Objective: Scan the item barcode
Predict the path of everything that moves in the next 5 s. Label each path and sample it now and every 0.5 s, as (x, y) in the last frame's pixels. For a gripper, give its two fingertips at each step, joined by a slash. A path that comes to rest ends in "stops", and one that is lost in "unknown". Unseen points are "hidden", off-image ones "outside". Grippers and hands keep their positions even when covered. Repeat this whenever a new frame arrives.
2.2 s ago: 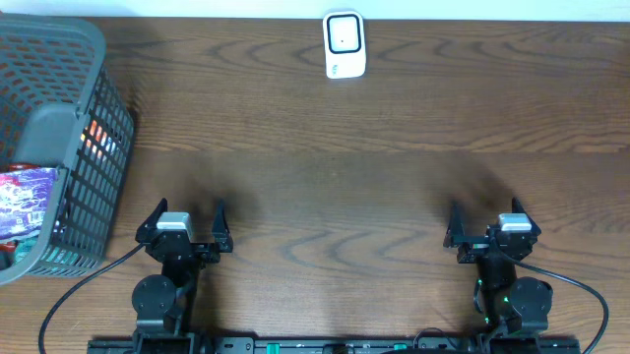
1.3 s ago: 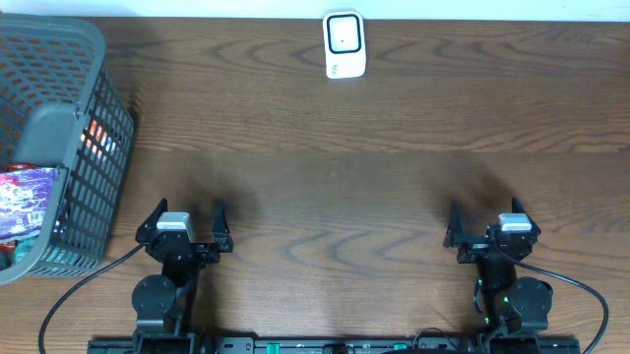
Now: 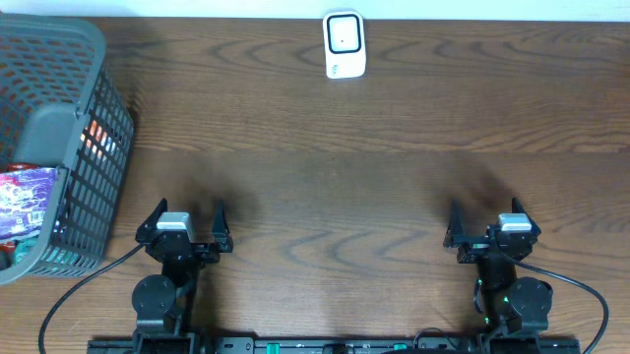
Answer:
robot's left gripper: (169, 200)/(220, 201) (169, 200)/(220, 201) (169, 200)/(220, 201) (169, 200)/(220, 201) (169, 200)/(220, 201) (175, 186)/(229, 195) (169, 184)/(231, 203) (164, 168)/(228, 188) (186, 119)/(243, 140) (155, 111)/(215, 116) (114, 89)/(175, 79)

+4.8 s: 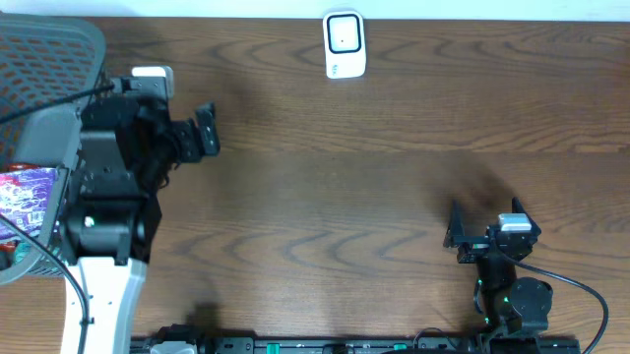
robot's left gripper: (152, 105)/(211, 105) outside/(49, 34) outside outside (7, 179)/(32, 141) (25, 192)/(51, 158) (31, 203)/(56, 170) (39, 191)/(40, 189) outside (30, 32)/(32, 29) (212, 20)/(215, 20)

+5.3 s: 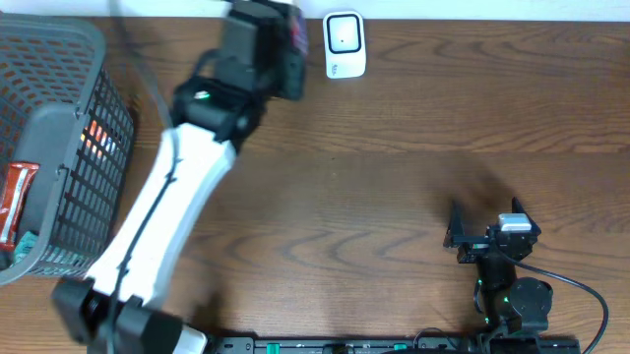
purple packet: (278, 31) (333, 126) (356, 134) (374, 140) stops
robot's left gripper: (284, 54)/(287, 54) (348, 112)/(351, 112) (356, 115)/(386, 121) (283, 56)/(335, 62) (173, 60)/(227, 48) (95, 59)/(150, 35) outside/(32, 52) outside (8, 226)/(23, 180) (16, 253)/(26, 210) (37, 261)/(45, 220)

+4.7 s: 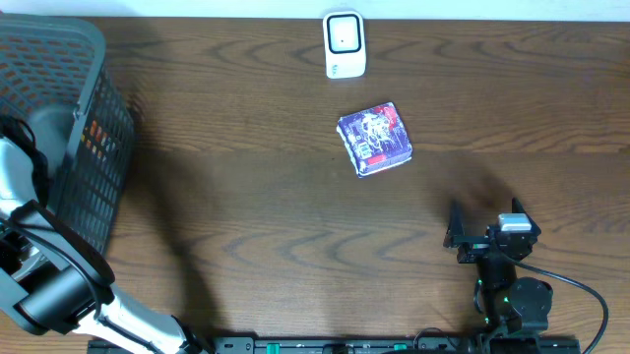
teal packet: hidden hidden hidden hidden (57, 214) (20, 157) (92, 69) (217, 62) (278, 94) (319, 131) (341, 138)
robot's left gripper: (28, 257)/(35, 215) (34, 265)/(42, 223) (43, 265)/(50, 224) (49, 252)/(53, 235) (58, 226)/(59, 222) outside (79, 56)/(83, 54) (231, 59)/(235, 60) (311, 107)/(315, 108) (331, 136)/(334, 135) (341, 136)/(346, 136)

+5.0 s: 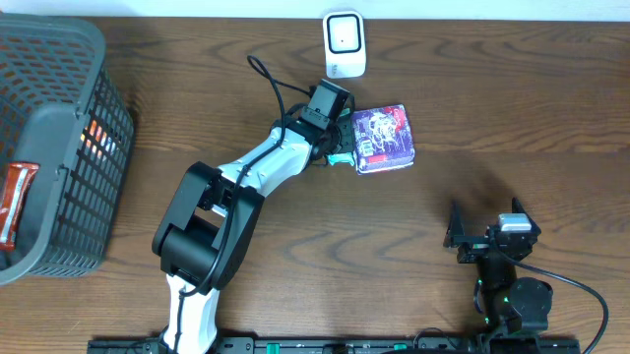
robot's left gripper: (341, 136)/(346, 136) (327, 119)/(357, 122) (284, 76)/(319, 77) (234, 71)/(270, 70) (113, 49)/(171, 34) outside/(38, 47) (12, 137)/(40, 93) (52, 158)/(78, 119) (78, 168)/(103, 135) (93, 151)/(106, 135) (90, 142)/(91, 141)

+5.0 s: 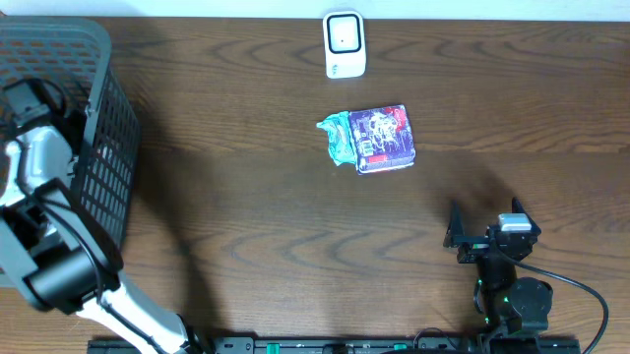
small orange and white packet: hidden (41, 77) (90, 79) (170, 82) (251, 85) (288, 100) (296, 121) (304, 143) stops
robot's left gripper: (90, 142)/(91, 141) (32, 98)/(33, 97) (18, 61)/(20, 59) (150, 36)/(152, 35) (253, 63)/(255, 62) (295, 104)/(297, 104) (303, 120)/(305, 120) (300, 134)/(316, 134) (297, 113)/(317, 113) (274, 110)/(276, 110) (278, 142)/(280, 142)

